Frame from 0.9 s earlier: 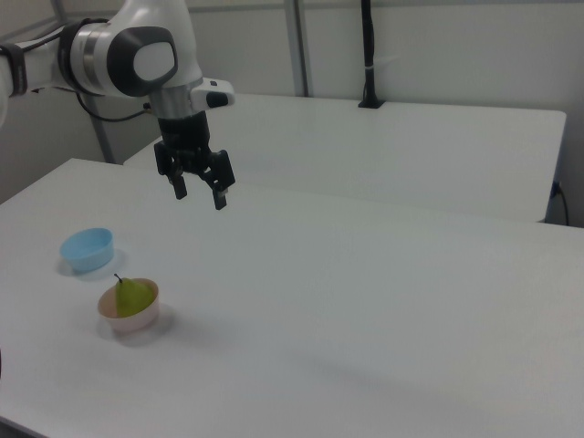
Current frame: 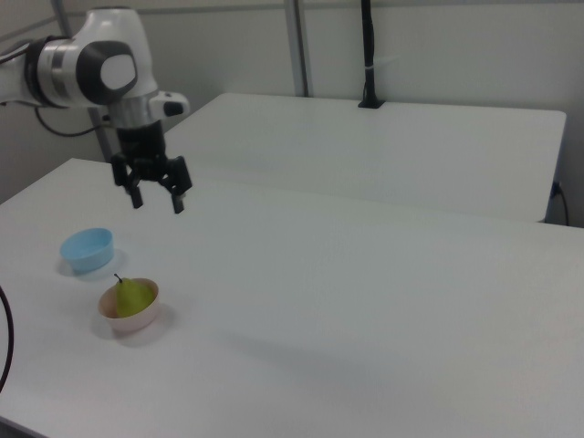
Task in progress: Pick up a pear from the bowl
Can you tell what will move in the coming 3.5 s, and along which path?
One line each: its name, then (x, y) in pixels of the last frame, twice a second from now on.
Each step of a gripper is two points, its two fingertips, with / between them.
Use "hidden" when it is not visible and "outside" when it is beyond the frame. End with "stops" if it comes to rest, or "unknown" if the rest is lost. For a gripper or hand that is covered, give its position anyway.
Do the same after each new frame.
green pear: (133, 297) (132, 298) (132, 298) (149, 289) (179, 274) (208, 259) (220, 274) (229, 294)
gripper: (179, 212)/(142, 207) (139, 270)/(101, 272) (149, 301)/(118, 305) (147, 277)/(119, 280) (166, 237)/(137, 239) (223, 256)/(193, 255) (240, 293)/(212, 294) (246, 283)/(207, 284)

